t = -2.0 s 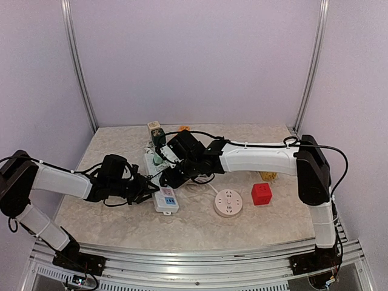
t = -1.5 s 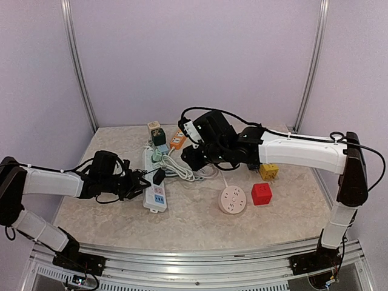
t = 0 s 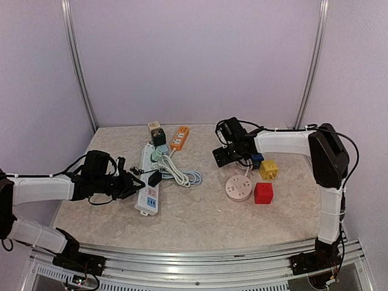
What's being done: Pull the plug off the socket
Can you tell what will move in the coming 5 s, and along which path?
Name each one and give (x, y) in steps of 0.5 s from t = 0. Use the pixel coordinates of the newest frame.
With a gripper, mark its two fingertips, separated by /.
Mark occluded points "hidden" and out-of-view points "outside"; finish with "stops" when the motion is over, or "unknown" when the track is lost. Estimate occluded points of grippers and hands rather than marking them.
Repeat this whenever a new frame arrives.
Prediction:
long white power strip: (150, 179) (151, 178) (162, 175) (163, 175) (163, 175) (164, 175) (165, 175) (165, 176) stops
black adapter plug: (155, 178) (157, 176) (169, 173) (170, 173) (170, 173) (170, 174) (171, 175) (171, 175) stops
mint green plug: (156, 155) (159, 154) (173, 151) stops
white plug with bundled cord: (173, 170) (176, 170) (187, 171) (188, 172) (189, 172) (189, 172) (190, 171) stops
light blue plug with coiled cord: (177, 176) (179, 175) (190, 174) (191, 174) (192, 175) stops
robot's left gripper: (140, 189)/(144, 185) (141, 186)/(146, 183) (154, 180)/(159, 177) (155, 180)/(160, 177) (155, 181)/(160, 178) (155, 182)/(160, 178) (156, 183)/(161, 180) (156, 184)/(161, 181) (157, 185)/(162, 182) stops
robot's right gripper: (217, 159)/(233, 153) (213, 145)/(230, 142) (181, 156)/(197, 157) (167, 164)/(181, 166) (166, 170)/(179, 172) (167, 172)/(177, 174) (168, 173)/(174, 174) (169, 173)/(175, 175) (172, 173)/(177, 175) (173, 173)/(178, 175) (173, 172)/(179, 173)

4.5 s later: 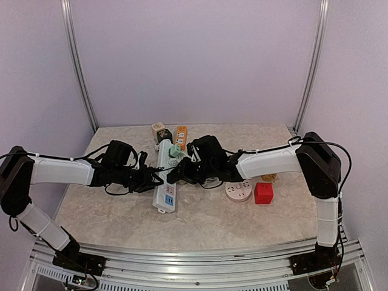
long white power strip: (166, 176) (168, 176) (170, 175) (171, 175) (171, 175) (173, 175) stops
black adapter plug: (173, 176) (174, 175) (175, 175) (177, 175) (178, 175) (178, 175) (179, 175) stops
mint green plug: (175, 151) (176, 150) (177, 149) (178, 149) (179, 149) (181, 149) (183, 149) stops
light blue plug with coiled cord: (194, 175) (195, 175) (196, 175) (197, 175) (198, 175) (199, 175) (200, 175) stops
robot's right gripper: (173, 173)/(178, 175) (173, 172)/(179, 173) (174, 172)/(180, 173) (177, 172)/(182, 174) (177, 172)/(182, 174) (177, 171)/(183, 173) (179, 172)/(185, 174) stops

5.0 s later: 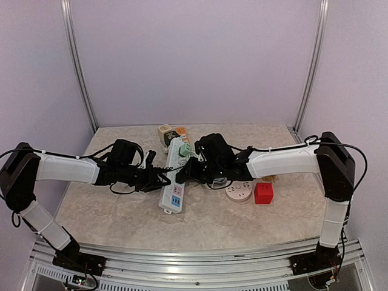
black adapter plug: (181, 176) (183, 175) (186, 171) (194, 158) (213, 145) (252, 143) (265, 151) (259, 173) (257, 175) stops
orange power strip: (184, 139) (184, 139) (188, 139) (200, 139) stops
light blue strip with beige and green cube adapters: (169, 137) (170, 137) (173, 138) (182, 140) stops
robot's left gripper: (164, 185)/(169, 182) (164, 184)/(169, 181) (165, 183)/(170, 180) (164, 179)/(168, 176) (161, 180)/(166, 177) stops
robot's right gripper: (182, 172)/(187, 174) (183, 171)/(188, 173) (184, 169)/(189, 171) (192, 155)/(198, 157) (211, 140)/(218, 141) (265, 128)/(271, 130) (267, 151)/(273, 152) (258, 170)/(264, 171) (254, 170)/(264, 172) (255, 152)/(270, 155) (206, 146)/(221, 148)

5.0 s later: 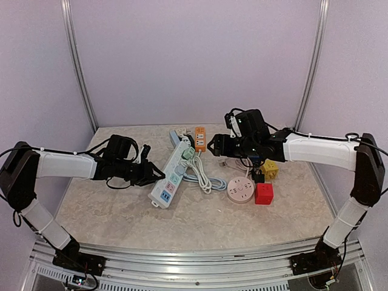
long white power strip: (172, 174) (175, 176) (177, 177) (179, 181) (184, 189) (187, 199) (188, 203) stops
mint green plug: (189, 153) (190, 154) (191, 155) (190, 157) (189, 163) (188, 172) (187, 177) stops
round pink socket: (241, 190) (242, 190) (242, 190) (242, 190) (244, 191) (246, 193) stops
orange power strip: (200, 139) (201, 139) (201, 139) (201, 140) (202, 141) (203, 145) (204, 147) stops
light blue strip with beige and green cube adapters: (182, 140) (182, 141) (182, 141) (182, 143) (182, 144) (183, 149) (184, 152) stops
white plug with bundled cord: (198, 175) (201, 175) (203, 176) (204, 177) (207, 180) (208, 186) (208, 190) stops
light blue plug with coiled cord: (201, 180) (204, 181) (206, 181) (207, 182) (210, 182) (211, 188) (211, 190) stops
robot's left gripper: (160, 179)/(164, 176) (163, 181)/(168, 179) (166, 185)/(171, 183) (168, 190)/(173, 188) (164, 185)/(176, 179) (165, 175)/(176, 167) (171, 186)/(179, 180) (174, 187)/(179, 183) stops
robot's right gripper: (209, 146)/(225, 148) (192, 152)/(203, 156) (188, 153)/(197, 157) (187, 154)/(192, 156) (186, 161)/(191, 163) (185, 174)/(190, 175) stops

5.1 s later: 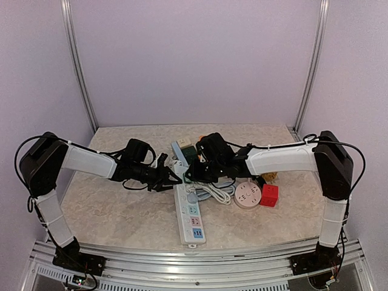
long white power strip: (188, 205) (188, 205) (188, 205) (188, 205) (185, 203) (184, 203) (184, 203) (184, 203) (184, 203) (182, 202) (180, 199)
mint green plug: (188, 177) (189, 176) (189, 176) (201, 163) (241, 147) (261, 163) (257, 167) (256, 167) (256, 167) hidden hidden
robot's left gripper: (177, 186)/(181, 182) (177, 186)/(181, 182) (176, 186)/(181, 183) (176, 186)/(181, 183) (174, 183)/(178, 180) (173, 183)/(177, 179) (173, 183)/(177, 179) (173, 183)/(177, 180) (173, 183)/(177, 179) (173, 182)/(177, 179) (173, 177)/(177, 174)
robot's right gripper: (186, 175)/(191, 176) (186, 173)/(192, 174) (188, 173)/(193, 173) (195, 159)/(200, 160) (242, 144)/(247, 146) (261, 162)/(266, 163) (256, 169)/(266, 171) (255, 167)/(268, 170) (240, 143)/(253, 146) (192, 177)/(201, 171) (190, 182)/(195, 174)

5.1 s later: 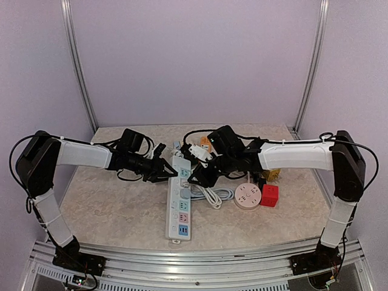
white plug with bundled cord: (203, 192) (203, 194) (202, 196) (203, 196) (203, 197) stops
robot's right gripper: (189, 182)/(194, 174) (187, 187)/(191, 180) (188, 187)/(190, 183) (190, 186)/(191, 183) (190, 187)/(192, 183) (189, 189)/(191, 185) (189, 189)/(191, 185) (191, 186)/(194, 182) (192, 186)/(194, 183) (190, 189)/(193, 185) (190, 189)/(192, 185)

